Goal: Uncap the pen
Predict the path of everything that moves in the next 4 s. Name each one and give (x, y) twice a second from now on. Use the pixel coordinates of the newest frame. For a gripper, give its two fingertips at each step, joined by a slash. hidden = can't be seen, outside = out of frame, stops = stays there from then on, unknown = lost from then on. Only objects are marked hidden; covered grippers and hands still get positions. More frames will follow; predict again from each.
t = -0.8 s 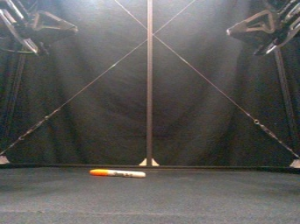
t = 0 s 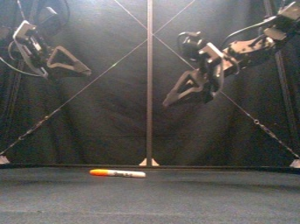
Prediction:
white marker pen with orange cap: (118, 173) (118, 173) (118, 173) (120, 147) (121, 121) (121, 109) (120, 100) (120, 96) (121, 97)
robot's left gripper: (83, 67)/(83, 67) (85, 71)/(83, 66) (85, 72)/(82, 65) (86, 74)/(82, 65) (90, 76)/(85, 61) (96, 87)/(91, 72) (97, 88)/(92, 74) (100, 96)/(96, 82) (100, 94)/(98, 87)
robot's right gripper: (165, 95)/(165, 95) (126, 130)/(135, 139) (120, 163)/(130, 167) (130, 169)/(132, 170) (131, 110)/(133, 112) (129, 94)/(130, 96) (130, 87)/(130, 90) (130, 87)/(130, 90) (132, 91)/(133, 93)

